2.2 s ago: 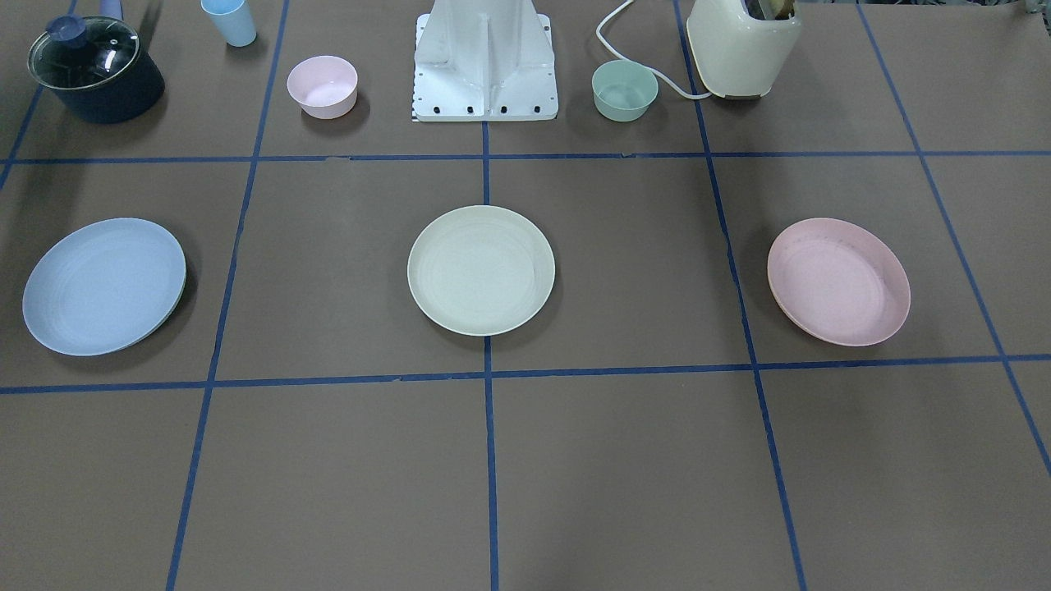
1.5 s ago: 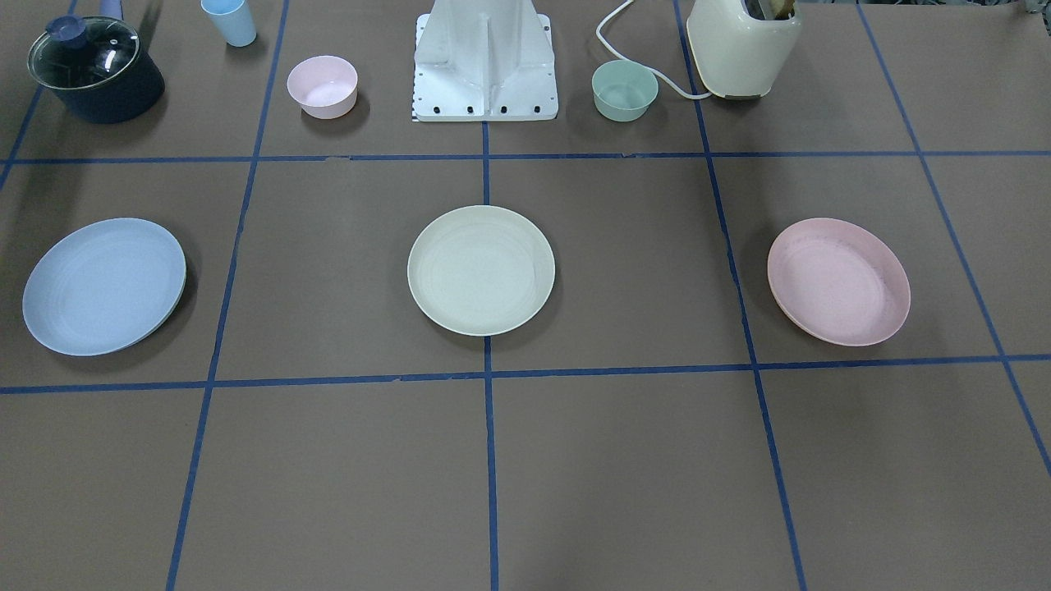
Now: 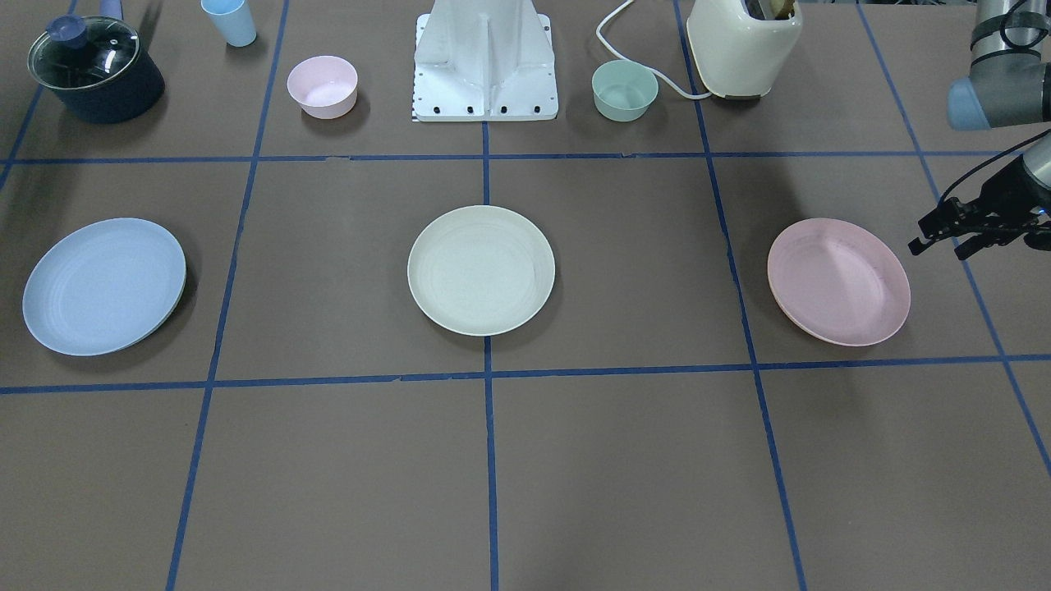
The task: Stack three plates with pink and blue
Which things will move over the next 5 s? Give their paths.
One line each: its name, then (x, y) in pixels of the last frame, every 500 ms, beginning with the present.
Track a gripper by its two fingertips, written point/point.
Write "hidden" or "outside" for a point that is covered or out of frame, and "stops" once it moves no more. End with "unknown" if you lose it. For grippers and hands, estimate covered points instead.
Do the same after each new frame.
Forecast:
pink plate: (839, 281) (837, 281) (835, 282) (831, 265) (827, 242) (812, 236) (794, 233) (776, 236) (721, 243) (619, 248) (520, 253)
light blue plate: (103, 286) (103, 286) (103, 286) (103, 286) (103, 286) (103, 286) (103, 286) (103, 286) (106, 283) (111, 273) (124, 263)
robot's left gripper: (956, 256)/(912, 251) (923, 266)/(883, 262) (900, 273)/(879, 271) (891, 265)/(889, 264) (897, 239)/(895, 239) (878, 227)/(876, 227) (863, 229)/(861, 228) (840, 232)/(838, 231) (791, 235)/(789, 235) (680, 240)/(678, 240) (578, 241)/(576, 241)
robot's right gripper: outside outside outside outside outside (12, 292)/outside (33, 293)/outside (48, 291)/outside (50, 289)/(26, 295) (53, 280)/(49, 281) (48, 269)/(46, 270)

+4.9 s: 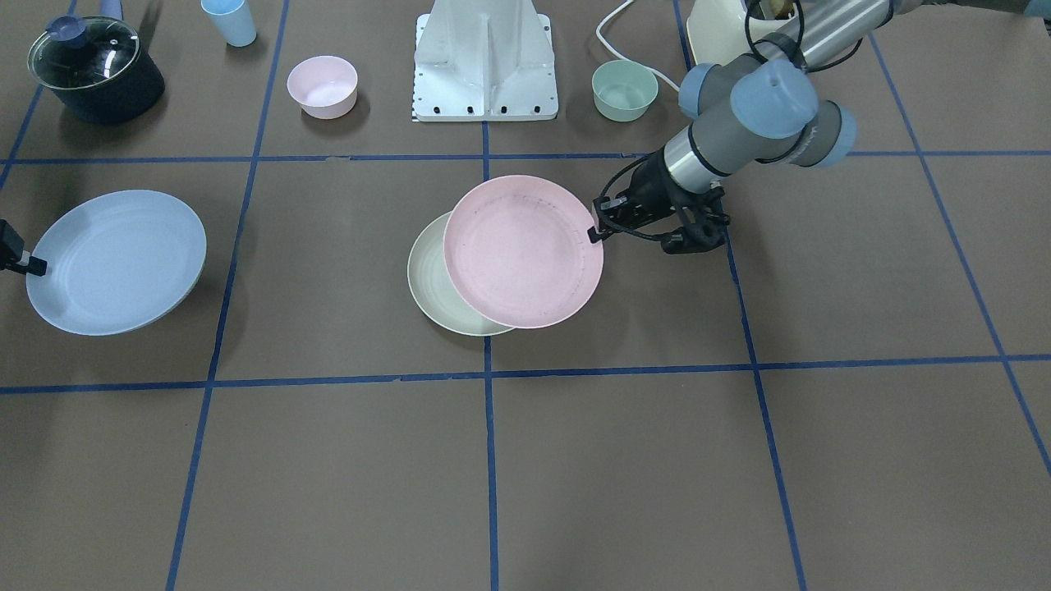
pink plate: (524, 251) (508, 257) (492, 263) (479, 268) stops
light blue plate: (117, 263) (148, 263) (179, 263) (235, 264) (384, 268) (449, 260) (474, 256) (479, 261) stops
robot's left gripper: (595, 238)/(593, 238) (555, 241)/(553, 241) (551, 238)/(542, 238) (601, 242)/(560, 243) (698, 262)/(652, 257) (770, 268)/(723, 261) (787, 266)/(739, 258) (788, 267)/(741, 260) (788, 268)/(741, 261) (821, 271)/(772, 262) (1001, 279)/(938, 268)
robot's right gripper: (47, 272)/(44, 273) (59, 263)/(56, 264) (70, 261)/(68, 261) (155, 269)/(153, 270) (312, 273)/(309, 274) (392, 261)/(389, 261) (407, 259)/(404, 260) (415, 258)/(412, 259) (420, 260)/(388, 265) (352, 288)/(298, 291) (181, 321)/(114, 327)

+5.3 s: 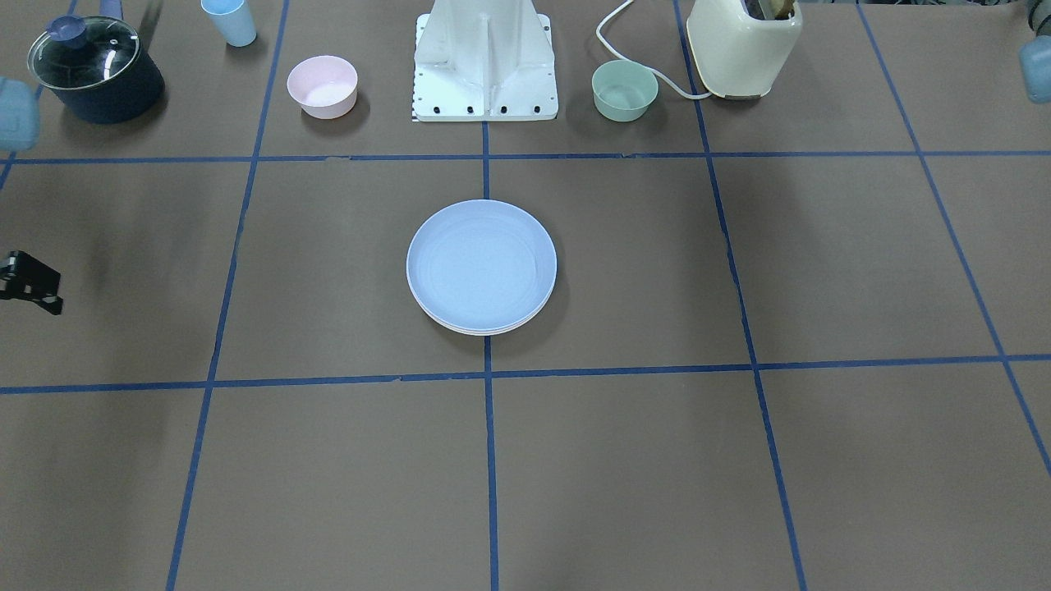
robot's right gripper: (57, 310)/outside outside outside outside outside stops

